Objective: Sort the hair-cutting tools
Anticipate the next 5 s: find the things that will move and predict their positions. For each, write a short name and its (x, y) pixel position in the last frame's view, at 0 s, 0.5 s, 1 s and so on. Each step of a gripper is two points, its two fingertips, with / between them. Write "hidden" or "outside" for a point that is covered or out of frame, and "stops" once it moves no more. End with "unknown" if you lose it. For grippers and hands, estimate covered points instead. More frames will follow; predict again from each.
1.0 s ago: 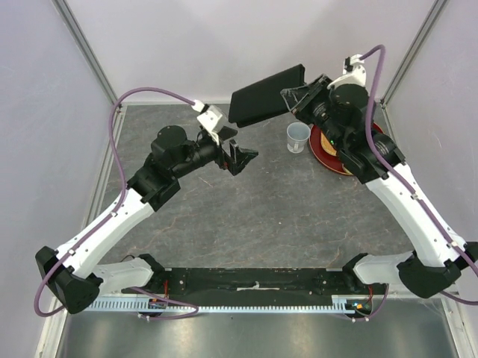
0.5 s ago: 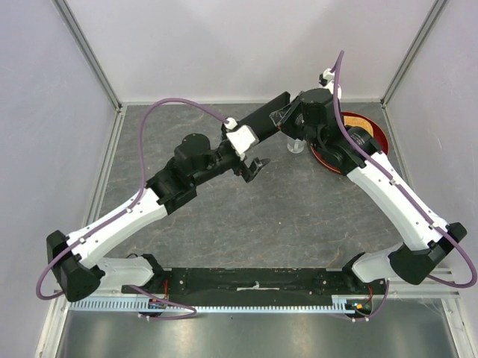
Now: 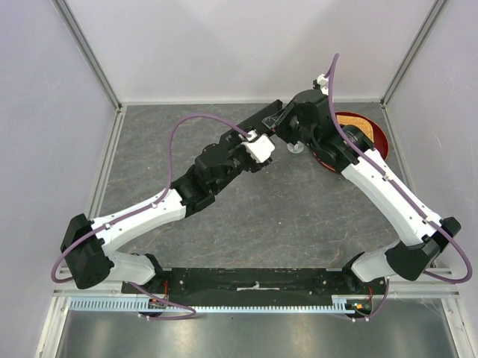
black zippered tool case: (252, 125) (251, 148) (248, 174) (237, 196) (228, 213) (225, 217) (226, 216) (240, 198) (245, 191) (243, 189) (243, 188)
robot's left gripper: (254, 128)/(269, 146) (257, 142)/(259, 143) (250, 177)/(251, 179) (242, 192)/(243, 194) (235, 210)/(236, 212) (235, 223)/(235, 225) (233, 207)/(234, 209) (252, 185)/(253, 187) (254, 181)/(255, 183) (252, 179)/(253, 180) (251, 178)/(253, 179)
robot's right gripper: (266, 122)/(268, 124) (257, 122)/(274, 134) (286, 123)/(304, 125) (266, 174)/(277, 169) (268, 199)/(274, 190) (263, 212)/(267, 207) (265, 185)/(274, 191) (277, 155)/(281, 172) (271, 155)/(274, 168) (270, 152)/(272, 162) (271, 159)/(271, 164)

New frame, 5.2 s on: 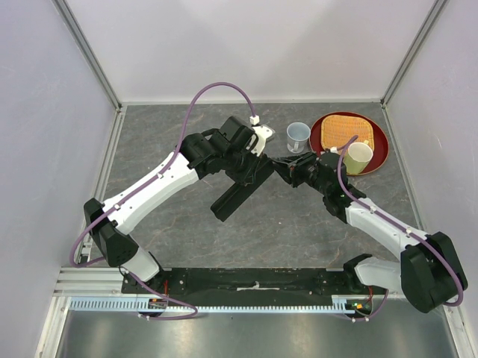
black zippered tool case: (243, 188) (243, 187) (243, 187) (244, 188) (244, 188) (241, 187) (227, 180) (199, 174) (189, 180) (196, 182) (196, 182)
robot's left gripper: (251, 178)/(253, 179) (251, 178)/(253, 179) (252, 178)/(253, 179) (253, 178)/(255, 180) (252, 179)/(254, 181) (251, 179)/(253, 180) (238, 167)/(240, 168) (196, 161)/(198, 161) (183, 164)/(198, 168) (185, 145)/(211, 148) (175, 148)/(202, 151)
robot's right gripper: (272, 160)/(272, 165) (274, 154)/(273, 164) (275, 149)/(272, 162) (273, 155)/(272, 158) (270, 161)/(270, 161) (274, 162)/(274, 162) (281, 152)/(296, 166) (289, 157)/(305, 171) (295, 151)/(312, 164) (305, 153)/(326, 165) (319, 122)/(343, 131)

